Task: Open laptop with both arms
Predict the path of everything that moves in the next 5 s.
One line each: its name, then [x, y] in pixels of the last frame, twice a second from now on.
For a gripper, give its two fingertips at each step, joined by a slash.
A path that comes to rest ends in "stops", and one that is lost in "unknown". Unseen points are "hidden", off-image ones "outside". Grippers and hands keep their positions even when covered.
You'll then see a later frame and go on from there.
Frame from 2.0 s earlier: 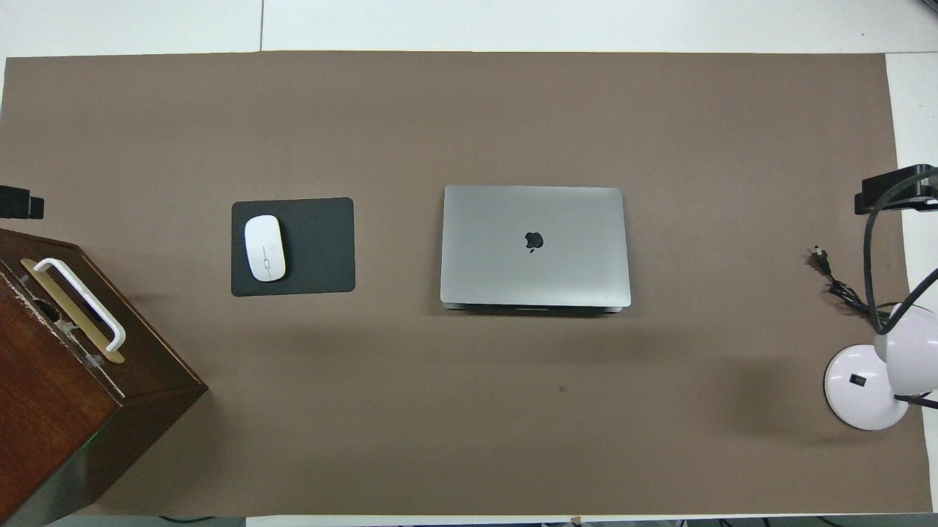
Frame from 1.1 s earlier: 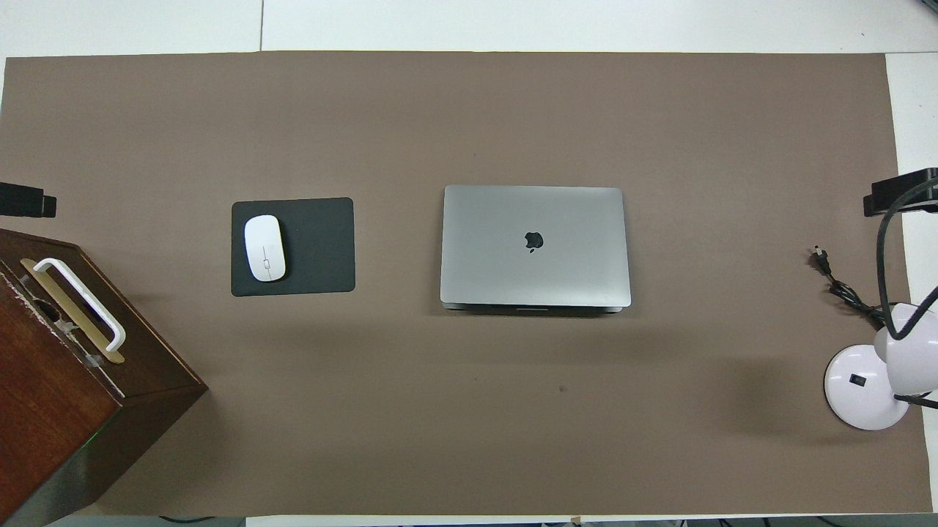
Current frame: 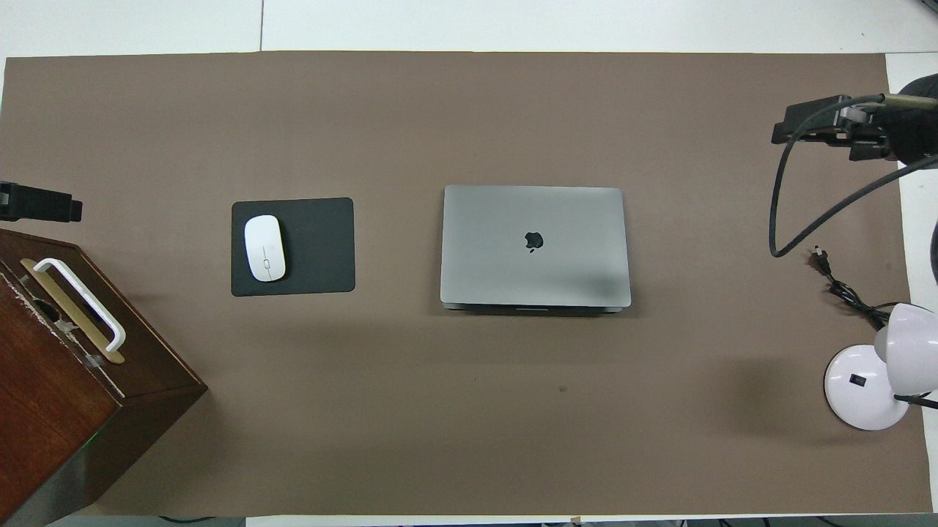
robot's left gripper: [77, 208]/outside [56, 211]/[46, 211] [127, 217]/[126, 217] [236, 260]/[236, 260] [313, 285]/[313, 285] [381, 295]/[381, 295] [419, 313]/[419, 313] [439, 322]/[438, 322] [448, 309]/[448, 309] [450, 302]/[449, 302] [451, 294]/[451, 294]
robot's right gripper: [804, 142]/[742, 115] [667, 140]/[634, 95] [583, 169]/[564, 116] [530, 228]/[522, 176] [518, 278]/[513, 230] [512, 316]/[505, 270] [506, 340]/[499, 295] [515, 343]/[506, 298] [530, 346]/[520, 303] [555, 334]/[546, 291] [568, 327]/[559, 284]

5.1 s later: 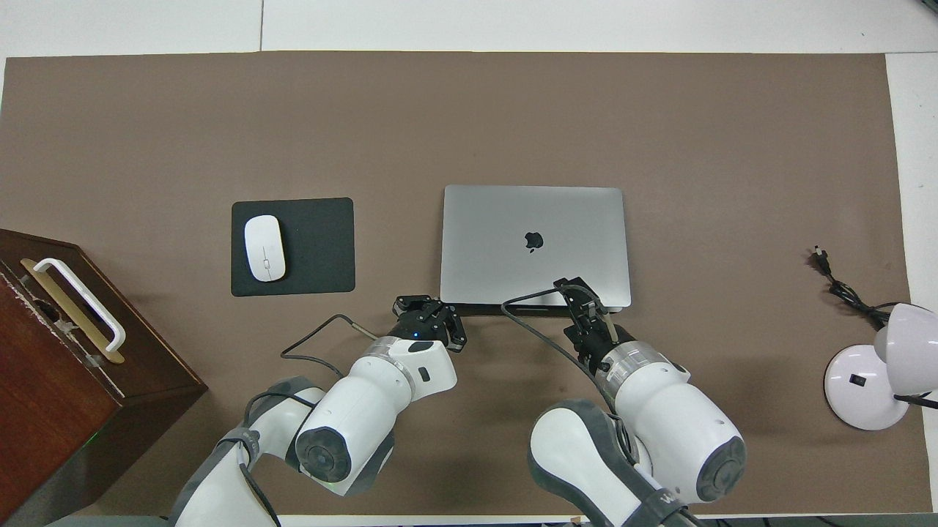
robot's right gripper: [568, 327]/[559, 283] [570, 324]/[561, 280] [570, 321]/[561, 277] [568, 316]/[560, 272] [572, 308]/[565, 263] [567, 311]/[560, 266] [570, 310]/[564, 265] [579, 303]/[572, 258] [579, 289]/[573, 243] [566, 249]/[562, 201] [571, 202]/[567, 151]

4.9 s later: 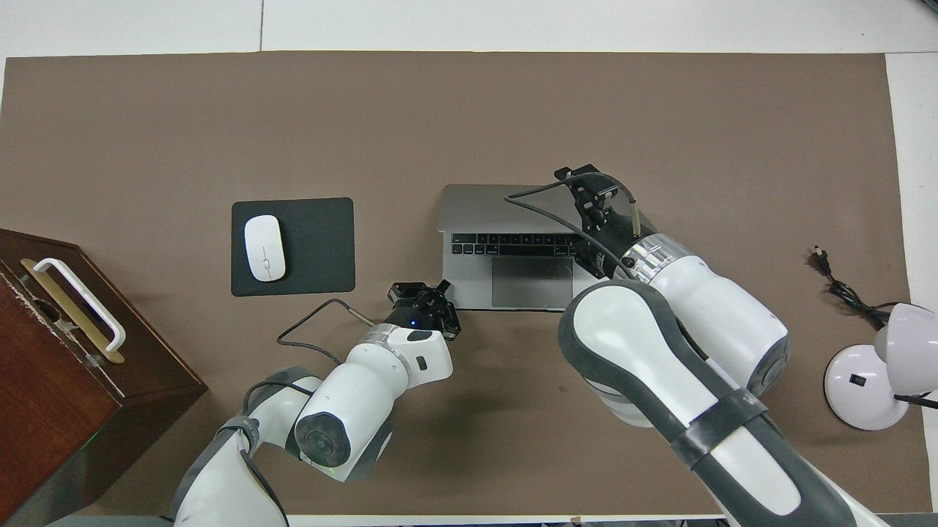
silver laptop: [535, 247] [536, 230] [536, 221] stops
robot's left gripper: [445, 282]/[445, 282] [445, 282]/[445, 282] [445, 282]/[445, 282] [445, 282]/[445, 282] [438, 278]/[438, 278] [403, 250]/[402, 250] [313, 207]/[312, 207] [179, 195]/[139, 182] [43, 222]/outside outside [20, 217]/outside
robot's right gripper: [569, 206]/[565, 156] [586, 165]/[582, 111] [593, 141]/[587, 88] [588, 136]/[583, 82] [557, 136]/[559, 69] [611, 91]/[597, 15] outside outside outside/[855, 134] outside/[874, 215] outside/[885, 223]

